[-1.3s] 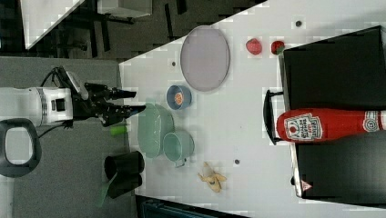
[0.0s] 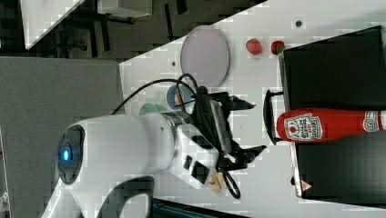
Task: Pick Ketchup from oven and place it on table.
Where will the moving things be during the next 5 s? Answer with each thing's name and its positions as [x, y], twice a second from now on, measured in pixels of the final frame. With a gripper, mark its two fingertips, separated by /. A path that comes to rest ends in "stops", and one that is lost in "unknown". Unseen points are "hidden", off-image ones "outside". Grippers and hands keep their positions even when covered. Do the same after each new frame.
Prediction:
red ketchup bottle: [330, 124] [328, 120] [326, 117] [274, 103] [206, 85] [172, 83] [177, 93] [210, 100] [242, 107] [247, 108] [247, 108]
black robot gripper: [256, 106]/[267, 146] [270, 107]/[279, 142] [285, 108]/[291, 137] [242, 99]/[250, 126] [180, 87]/[191, 113] [152, 88]/[164, 110] [162, 99]/[174, 117] [195, 105]/[206, 123] [229, 112]/[238, 129] [194, 94]/[208, 112] [136, 78]/[153, 100]

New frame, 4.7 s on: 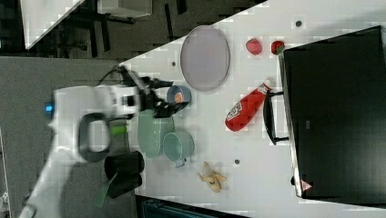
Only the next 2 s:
black robot gripper: [173, 84]/[189, 103] [110, 74]/[128, 98] [123, 89]/[138, 113] [136, 98]/[148, 122] [142, 93]/[154, 119]

